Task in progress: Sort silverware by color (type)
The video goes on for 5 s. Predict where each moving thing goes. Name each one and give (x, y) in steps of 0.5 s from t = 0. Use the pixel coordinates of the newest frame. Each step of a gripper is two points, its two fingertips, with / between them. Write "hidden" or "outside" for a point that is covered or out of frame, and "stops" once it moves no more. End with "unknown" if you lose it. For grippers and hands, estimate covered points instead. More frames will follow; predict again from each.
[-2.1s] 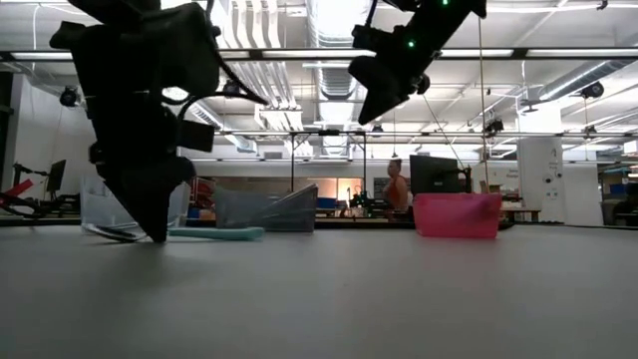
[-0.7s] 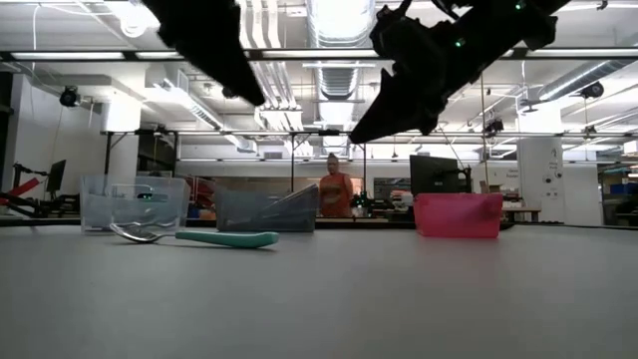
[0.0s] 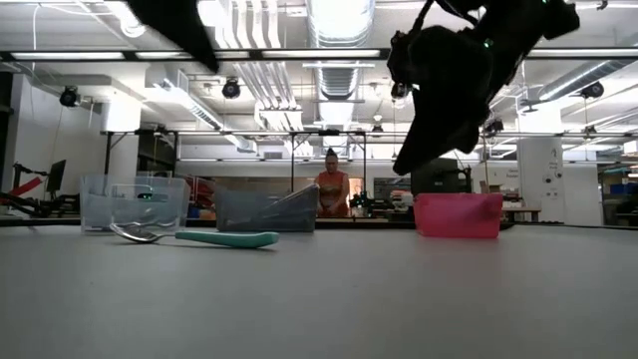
spoon with teal handle: (197, 237) (197, 237) (197, 237) (197, 237) (197, 237) (197, 237) (212, 235) (340, 158) (410, 143) (446, 165) (452, 183)
robot's left gripper: (230, 62)/(231, 57) (161, 65)/(163, 65) (173, 0)/outside (165, 14)/(171, 13) (166, 13)/(172, 13) (167, 2)/(173, 2) stops
robot's right gripper: (397, 174)/(397, 174) (307, 123)/(307, 123) (222, 145)/(223, 145) (181, 209)/(181, 209) (171, 220)/(173, 219) (172, 259)/(189, 253) (191, 248)/(194, 247) (328, 169)/(330, 169) (403, 154)/(405, 154) (447, 181)/(450, 181) (453, 198)/(455, 198)

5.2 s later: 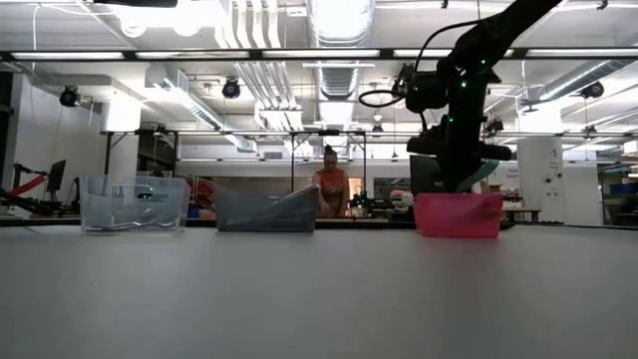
spoon with teal handle: (455, 190) (457, 198) (459, 206) (458, 209) stops
robot's left gripper: (168, 2)/(174, 2) (168, 2)/(174, 2) (168, 2)/(174, 2) (168, 2)/(174, 2) (169, 1)/outside (177, 5)/(182, 3) (187, 7)/(194, 7) (178, 89)/(183, 91) (148, 166)/(154, 168) (138, 180)/(145, 182) (195, 110)/(194, 109)
robot's right gripper: (452, 198)/(454, 198) (452, 212)/(454, 212) (453, 216)/(456, 216) (453, 215)/(456, 215) (444, 205)/(452, 204) (430, 162)/(439, 162) (405, 118)/(412, 119) (405, 118)/(411, 119) (404, 118)/(409, 118) (402, 118)/(407, 118) (408, 92)/(409, 93)

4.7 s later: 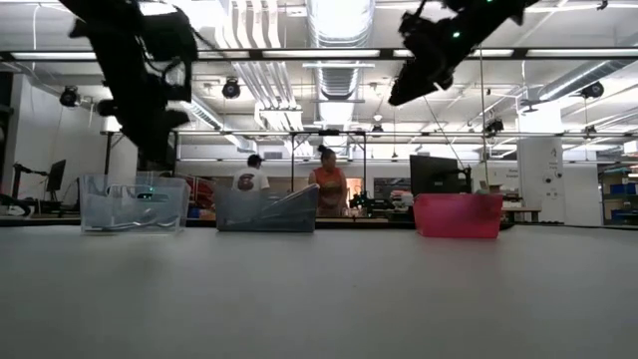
robot's left gripper: (155, 165)/(159, 168) (184, 76)/(181, 73) (163, 73)/(158, 67) (157, 86)/(150, 81) (168, 106)/(165, 103) (169, 115)/(166, 112) stops
robot's right gripper: (389, 107)/(391, 108) (424, 85)/(425, 88) (466, 91)/(465, 94) (488, 106)/(486, 109) (486, 141)/(485, 143) (488, 129)/(487, 134) (499, 113)/(495, 112) stops

